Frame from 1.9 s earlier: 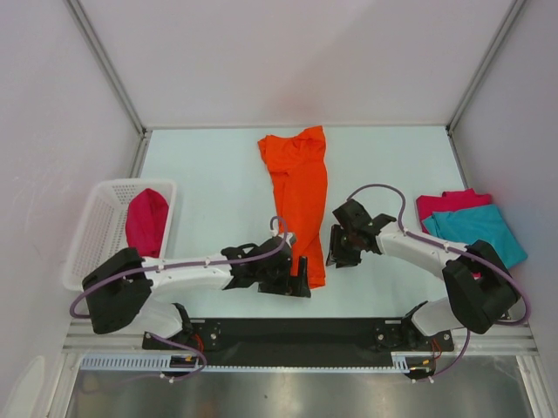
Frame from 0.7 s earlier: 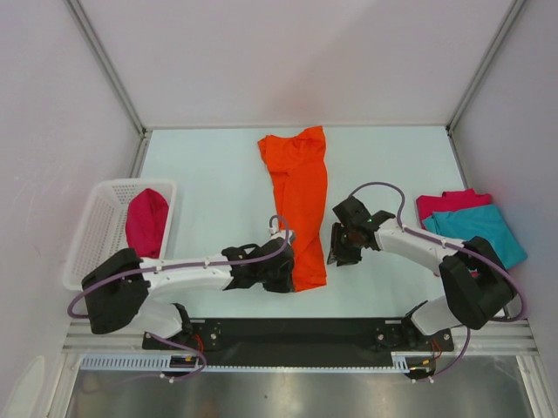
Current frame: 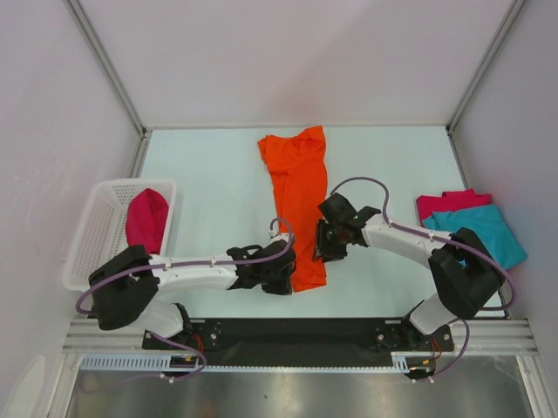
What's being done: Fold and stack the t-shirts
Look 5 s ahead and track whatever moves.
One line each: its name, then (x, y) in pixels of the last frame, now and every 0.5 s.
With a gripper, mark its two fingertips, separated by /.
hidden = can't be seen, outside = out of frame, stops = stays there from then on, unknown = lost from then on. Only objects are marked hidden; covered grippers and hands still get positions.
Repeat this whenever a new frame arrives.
orange t-shirt: (300, 200) (300, 200) (300, 200) (303, 205) (304, 207) (304, 207) (304, 207) (304, 209) stops
robot's left gripper: (290, 291)/(290, 291) (290, 289)/(290, 289) (289, 288)/(289, 288) (289, 287)/(289, 287) (290, 287)/(290, 287) (284, 286)/(308, 289) (305, 283)/(319, 285) (308, 289)/(308, 289) (304, 292)/(304, 292) stops
robot's right gripper: (314, 259)/(322, 260) (311, 265)/(315, 266) (314, 263)/(314, 263) (329, 268)/(329, 268) (333, 272)/(333, 272) (332, 273)/(332, 273) (333, 272)/(333, 272) (333, 273)/(333, 273) (332, 275)/(337, 276) (328, 286)/(335, 287) (327, 291)/(327, 291)

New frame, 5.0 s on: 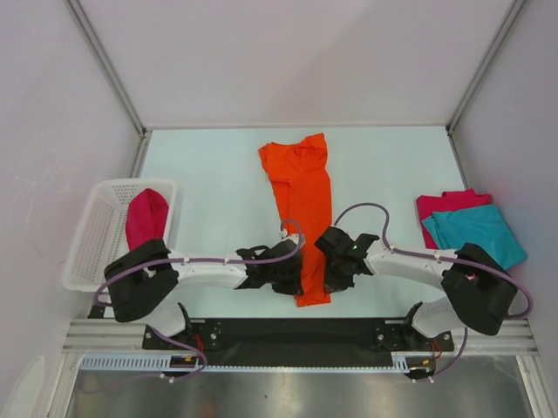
orange t-shirt: (303, 212) (300, 208) (299, 203) (298, 197) (297, 193) (297, 191) stops
robot's left gripper: (302, 292)/(302, 292) (293, 275)/(293, 275) (283, 253)/(283, 253) (290, 221)/(290, 221) (288, 202)/(288, 202) (275, 206)/(298, 200) (267, 209)/(291, 203) (261, 215)/(285, 210) (258, 219)/(283, 214) (257, 224)/(281, 219) (258, 227)/(282, 222)
robot's right gripper: (327, 291)/(327, 291) (325, 271)/(325, 271) (314, 249)/(314, 249) (316, 216)/(316, 216) (315, 204)/(315, 204) (315, 201)/(319, 202) (317, 192)/(322, 193) (297, 208)/(302, 209) (299, 208)/(303, 208) (300, 184)/(304, 185) (318, 211)/(323, 211)

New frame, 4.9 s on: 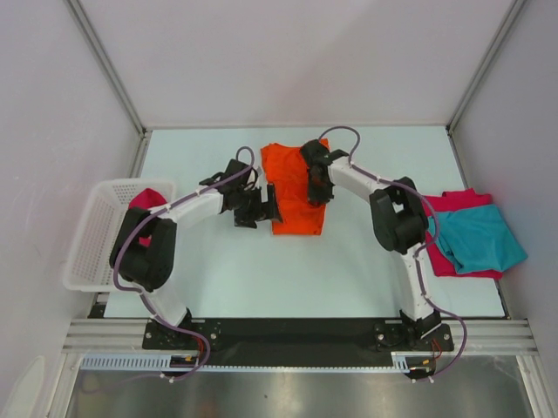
orange t-shirt: (296, 186) (296, 189) (296, 189) (296, 189) (296, 189) (296, 189) (296, 189) (294, 199) (289, 205) (284, 209) (284, 206)
robot's left gripper: (257, 226)/(281, 221) (266, 233)/(290, 229) (267, 233)/(291, 229) (271, 233)/(290, 230) (279, 232)/(287, 230) (283, 233)/(284, 233) (283, 233)/(284, 233) (276, 240)/(277, 240) (265, 238)/(266, 238) (268, 210)/(268, 210) (266, 195)/(266, 195)
robot's right gripper: (314, 204)/(318, 204) (319, 213)/(323, 213) (312, 232)/(317, 232) (315, 244)/(320, 244) (313, 235)/(319, 235) (312, 236)/(317, 236) (314, 238)/(314, 238) (322, 243)/(322, 243) (317, 236)/(317, 236) (312, 195)/(312, 195) (310, 184)/(310, 184)

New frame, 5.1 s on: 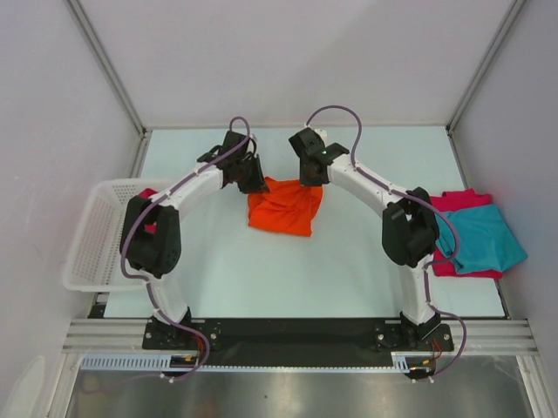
orange t-shirt: (284, 206) (286, 197) stops
robot's left gripper: (266, 191)/(267, 191) (268, 178)/(269, 177) (251, 183)/(272, 175) (240, 182)/(264, 173) (240, 190)/(266, 181) (231, 198)/(257, 189) (233, 205)/(259, 196) (246, 198)/(272, 191) (249, 202)/(274, 196) stops
robot's right gripper: (311, 183)/(311, 183) (313, 170)/(313, 170) (315, 175)/(317, 176) (312, 165)/(315, 165) (290, 169)/(294, 169) (293, 177)/(296, 177) (294, 173)/(297, 173) (305, 169)/(307, 169) (306, 156)/(311, 156) (306, 187)/(318, 187) (314, 197)/(325, 198)

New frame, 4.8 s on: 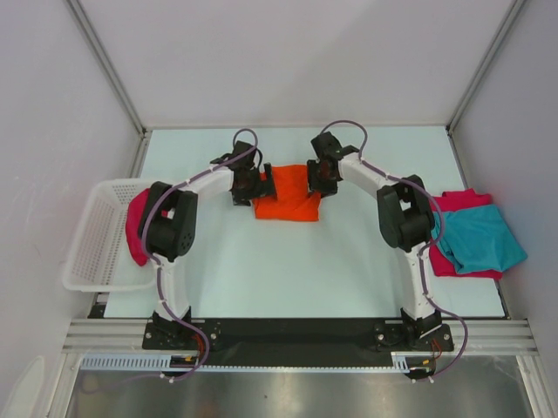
orange t-shirt: (287, 193) (287, 194) (286, 194) (285, 194) (298, 201) (311, 208) (338, 217) (378, 229) (412, 239) (424, 236) (427, 234)
robot's left gripper: (251, 204)/(276, 198) (252, 204)/(276, 198) (252, 204)/(277, 197) (258, 199)/(281, 192) (273, 199)/(288, 193) (289, 211)/(293, 210) (335, 229)/(338, 228) (375, 233)/(378, 231) (418, 243)/(420, 241) (421, 243)/(423, 242) (421, 237)/(424, 238)
robot's right gripper: (310, 196)/(321, 196) (314, 199)/(325, 200) (308, 202)/(318, 204) (304, 200)/(313, 203) (308, 202)/(308, 203) (314, 208)/(314, 208) (347, 204)/(347, 204) (380, 207)/(380, 207) (423, 217)/(423, 217) (448, 234)/(448, 234) (453, 231)/(453, 231)

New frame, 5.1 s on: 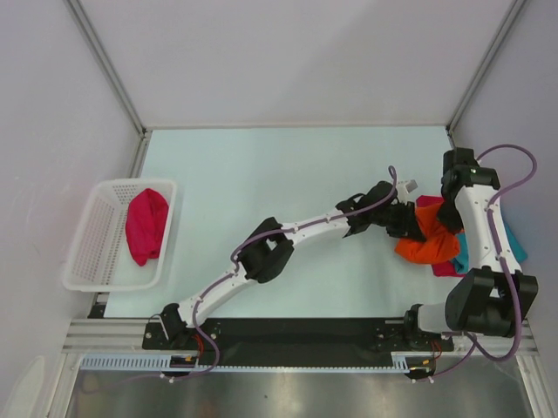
orange t-shirt: (428, 234) (440, 235) (451, 236) (468, 238) (473, 241) stops
robot's left gripper: (422, 241)/(425, 241) (412, 254)/(432, 256) (400, 259)/(419, 261) (398, 258)/(416, 260) (397, 258)/(415, 260) (396, 259)/(414, 261) (383, 259)/(401, 261) (380, 256)/(398, 257) stops
robot's right gripper: (455, 232)/(455, 232) (471, 232)/(471, 232) (483, 231)/(483, 231) (511, 237)/(511, 237) (500, 227)/(511, 235) (493, 189)/(506, 198) (470, 222)/(480, 228) (462, 227)/(462, 227) (456, 203)/(465, 208) (463, 206)/(476, 214) (470, 234)/(481, 242)

